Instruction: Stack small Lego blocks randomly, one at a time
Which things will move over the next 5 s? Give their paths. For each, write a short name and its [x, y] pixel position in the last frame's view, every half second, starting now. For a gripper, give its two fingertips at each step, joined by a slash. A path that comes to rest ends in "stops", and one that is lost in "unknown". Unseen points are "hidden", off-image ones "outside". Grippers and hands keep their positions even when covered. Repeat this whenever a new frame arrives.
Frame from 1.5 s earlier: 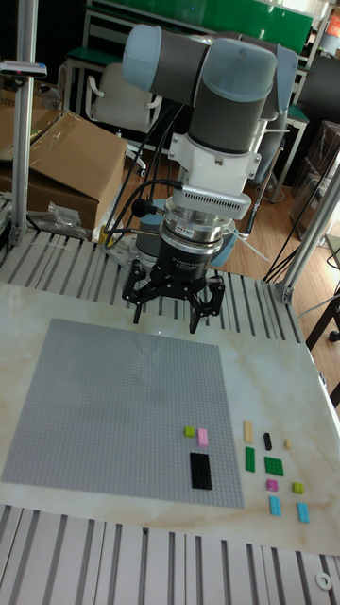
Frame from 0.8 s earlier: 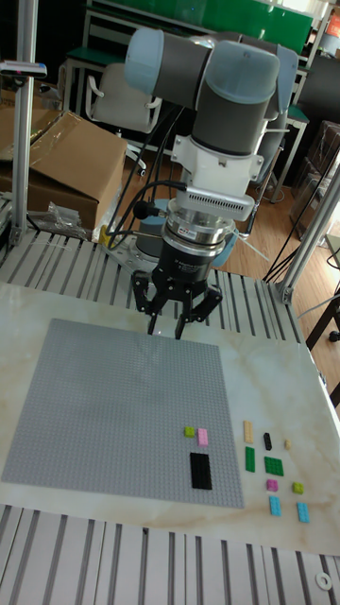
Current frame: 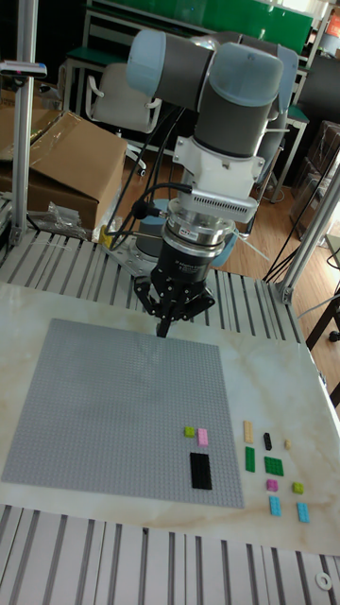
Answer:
black two-finger gripper: [160, 335]/[164, 337] [172, 347]/[176, 348] [185, 358]/[189, 359] [194, 371]/[200, 372] [198, 387]/[209, 389] [207, 400]/[221, 402] [222, 408]/[239, 410] [234, 417]/[252, 419] [246, 426]/[265, 428] [255, 434]/[273, 435] [261, 437]/[278, 438]

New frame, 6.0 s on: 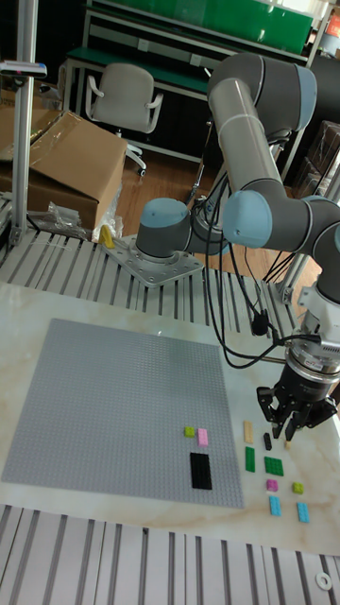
small tan Lego brick: [288, 444] [288, 444] [288, 444] [288, 444] [288, 444] [288, 444] [289, 444] [289, 443] [288, 441] [282, 439] [275, 436]
black two-finger gripper: [276, 438]/[288, 440] [282, 441]/[295, 444] [284, 442]/[296, 445] [285, 442]/[296, 445] [286, 443]/[296, 445] [286, 444]/[296, 446] [285, 445]/[295, 448] [285, 444]/[294, 446] [284, 442]/[292, 444] [278, 440]/[286, 442] [271, 437]/[279, 439]

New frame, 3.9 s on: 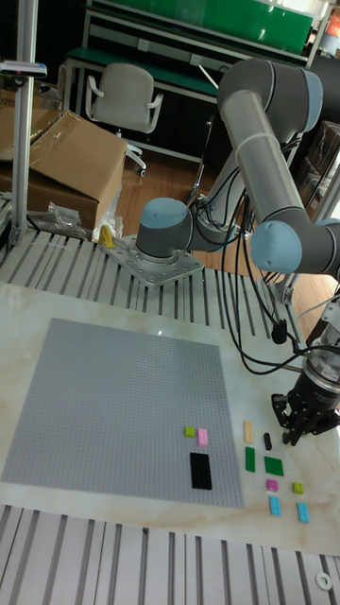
small tan Lego brick: [290, 442] [283, 439] [277, 437] [267, 433] [245, 426] [224, 419] [212, 419] [201, 418] [192, 421] [185, 422] [182, 426]
black two-finger gripper: [285, 443]/[293, 445] [279, 440]/[287, 442] [272, 438]/[281, 440] [263, 434]/[271, 436] [241, 427]/[250, 429] [219, 421]/[228, 422] [208, 420]/[216, 421] [196, 419]/[205, 421] [188, 422]/[197, 424] [181, 423]/[189, 425] [177, 426]/[186, 428]

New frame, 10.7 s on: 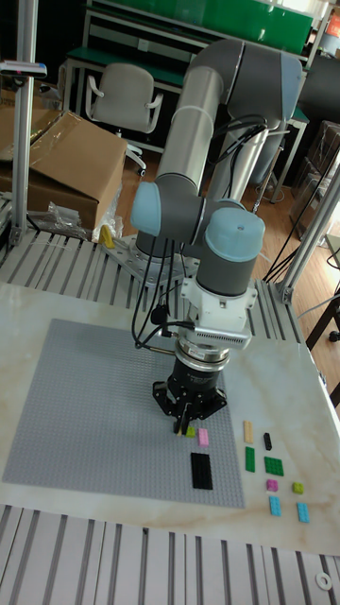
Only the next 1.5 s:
black two-finger gripper: [176, 432]/[184, 434] [173, 430]/[186, 431] [171, 427]/[187, 429] [168, 425]/[188, 426]

